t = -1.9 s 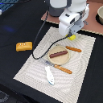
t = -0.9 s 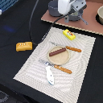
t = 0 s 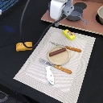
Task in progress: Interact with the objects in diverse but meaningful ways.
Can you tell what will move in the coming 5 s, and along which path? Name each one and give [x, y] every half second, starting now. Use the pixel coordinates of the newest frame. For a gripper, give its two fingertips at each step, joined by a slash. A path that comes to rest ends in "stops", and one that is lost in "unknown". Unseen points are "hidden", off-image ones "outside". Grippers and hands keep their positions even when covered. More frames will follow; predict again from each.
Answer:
gripper: [58, 22]/[63, 15] [49, 28]/[56, 21] [42, 34]/[50, 27] [38, 37]/[45, 29] [39, 38]/[42, 28] [37, 37]/[39, 28] [33, 37]/[35, 28] [28, 38]/[30, 29] [23, 43]/[24, 33] [21, 48]/[21, 38] [21, 50]/[22, 40]

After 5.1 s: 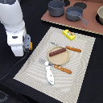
orange toy bread loaf: [24, 47] [25, 47] [25, 48] [23, 45] [25, 39] [30, 40] [35, 43] [34, 47] [36, 50] [41, 50] [41, 49]
gripper: [21, 51]/[22, 40] [21, 51]/[22, 41] [21, 50]/[22, 44] [19, 46]/[20, 40] [21, 40]/[20, 34] [27, 42]/[26, 36] [32, 45]/[31, 39] [30, 50]/[29, 43] [33, 53]/[32, 46] [38, 52]/[37, 45] [39, 52]/[37, 46]

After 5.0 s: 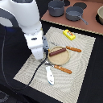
orange toy bread loaf: [41, 49] [37, 48] [32, 43] [35, 42] [35, 43] [35, 44] [36, 45] [36, 48] [36, 49] stops
gripper: [39, 52]/[37, 46] [35, 50]/[33, 43] [30, 44]/[29, 38] [33, 44]/[31, 38] [33, 44]/[31, 39] [33, 45]/[31, 39] [34, 46]/[32, 40] [34, 50]/[33, 43] [35, 51]/[33, 41] [43, 39]/[39, 31] [51, 38]/[46, 29]

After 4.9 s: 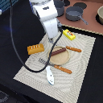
brown toy sausage: [58, 52] [58, 52] [58, 52] [58, 52] [58, 52] hidden [59, 55] [61, 54] [59, 50] [56, 46] [48, 55]
gripper: [50, 38]/[45, 29] [55, 41]/[50, 31] [55, 47]/[53, 36] [53, 51]/[51, 40] [54, 55]/[54, 43] [55, 57]/[58, 46] [55, 57]/[58, 51] [57, 55]/[58, 52] [58, 44]/[59, 42] [52, 44]/[53, 42] [40, 53]/[42, 51]

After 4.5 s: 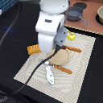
brown toy sausage: [56, 46] [48, 55] [40, 65] [34, 73] [33, 74] stops
gripper: [52, 44]/[53, 42] [40, 53]/[42, 51] [32, 64]/[34, 62] [30, 72]/[32, 69] [29, 74]/[35, 69] [28, 72]/[40, 59] [37, 66]/[51, 54] [44, 65]/[60, 56] [43, 66]/[60, 60] [41, 67]/[59, 63] [41, 67]/[58, 65]

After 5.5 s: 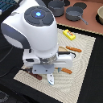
white and blue toy fish: [50, 76] [50, 76] [48, 76] [48, 75] [55, 65] [66, 50] [66, 49] [66, 47] [62, 53] [60, 56] [60, 56]
gripper: [42, 68]/[57, 68] [40, 69]/[56, 70] [43, 71]/[50, 71] [45, 71]/[49, 71] [51, 61]/[56, 61] [63, 46]/[67, 45] [66, 40]/[70, 39] [63, 42]/[68, 41] [58, 49]/[62, 49] [56, 51]/[64, 50] [60, 40]/[75, 37]

